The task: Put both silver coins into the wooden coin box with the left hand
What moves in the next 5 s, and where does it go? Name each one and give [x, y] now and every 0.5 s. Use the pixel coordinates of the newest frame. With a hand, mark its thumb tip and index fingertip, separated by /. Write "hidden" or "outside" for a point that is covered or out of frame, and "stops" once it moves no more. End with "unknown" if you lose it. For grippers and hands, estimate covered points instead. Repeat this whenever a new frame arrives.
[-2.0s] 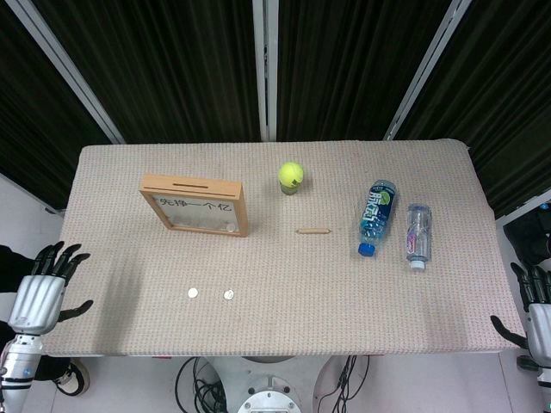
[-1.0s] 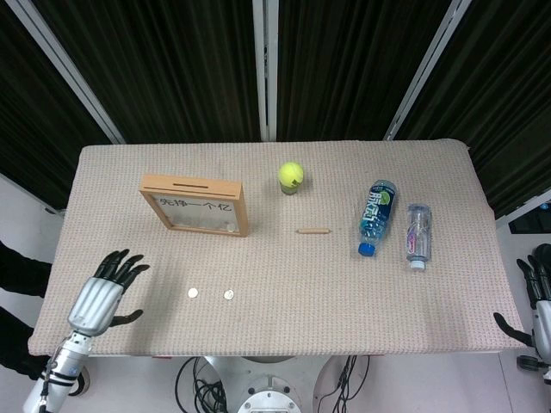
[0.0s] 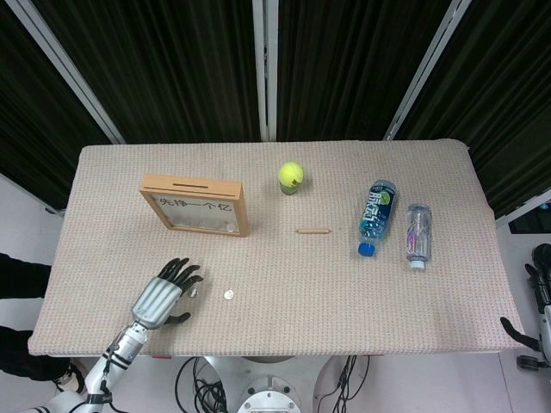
silver coin: [193, 293] [193, 293] [193, 293] [193, 293] [193, 293] [193, 293] [193, 293] [193, 293] [192, 292] [187, 289] [153, 269]
left robot hand: [189, 314]/[202, 279] [189, 310]/[201, 281] [188, 308]/[195, 288] [188, 304]/[193, 290] [188, 302]/[193, 291] [189, 299]/[194, 291] [191, 297]/[194, 290] [191, 296]/[193, 289] [191, 294]/[191, 290] [186, 290]/[186, 286] [152, 271]/[152, 267]
right robot hand: [501, 318]/[526, 264] [502, 319]/[526, 265] [503, 319]/[527, 266] [504, 318]/[528, 265] [502, 319]/[526, 265] [503, 321]/[527, 267] [505, 322]/[530, 269] [504, 322]/[530, 269] [505, 322]/[530, 268] [506, 322]/[530, 271] [508, 320]/[530, 279]

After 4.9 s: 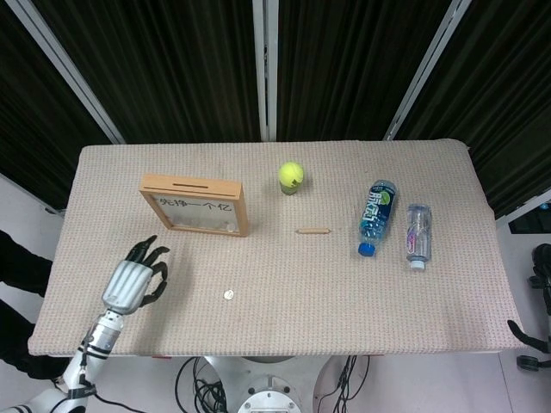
silver coin: [165, 281] [123, 225] [149, 191] [183, 188] [196, 186] hidden hidden hidden hidden hidden hidden
left robot hand: [164, 283]/[164, 279] [121, 228]/[119, 223] [147, 193]/[146, 188] [182, 190]/[181, 186] [194, 188]/[193, 183] [192, 188]/[195, 178] [195, 191]/[205, 159] [195, 263]/[210, 237] [192, 305]/[205, 288] [218, 313]/[228, 298] [222, 310]/[232, 293]
right robot hand: [508, 321]/[530, 279] [507, 318]/[529, 280] [505, 318]/[530, 280] [506, 318]/[530, 280] [508, 319]/[530, 280] [508, 319]/[530, 280] [508, 319]/[530, 280] [509, 320]/[530, 279] [506, 320]/[530, 270] stops

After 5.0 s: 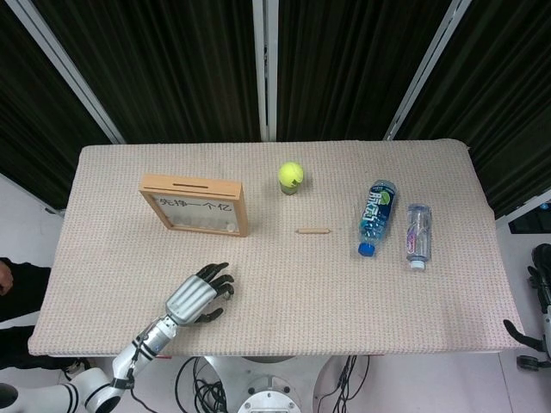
silver coin: [228, 294] [228, 294] [228, 294] [228, 294] [228, 294] [228, 294] [228, 294] [228, 294] [229, 295] [227, 294] [205, 281]
left robot hand: [222, 310]/[232, 293] [226, 307]/[235, 291] [224, 303]/[231, 294] [224, 301]/[230, 295] [226, 300]/[231, 294] [228, 297]/[233, 291] [227, 295]/[230, 290] [227, 296]/[229, 291] [228, 297]/[229, 292] [226, 295]/[226, 291] [204, 282]/[204, 279]

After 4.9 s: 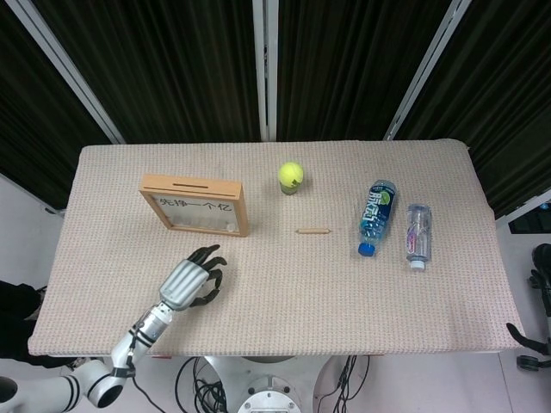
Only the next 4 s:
silver coin: [218, 289] [154, 249] [122, 198] [170, 188] [190, 186] [192, 187] [191, 187] hidden hidden
left robot hand: [217, 290]/[217, 286] [152, 252]/[150, 248] [121, 202]/[117, 198] [168, 191]/[166, 186] [189, 187]/[188, 183] [191, 188]/[189, 183] [191, 188]/[189, 183] [191, 188]/[197, 165] [173, 194]/[179, 147]
right robot hand: [507, 324]/[531, 271] [499, 318]/[523, 264] [498, 316]/[521, 262] [502, 316]/[525, 263] [504, 317]/[527, 265] [506, 317]/[528, 273] [507, 317]/[529, 278] stops

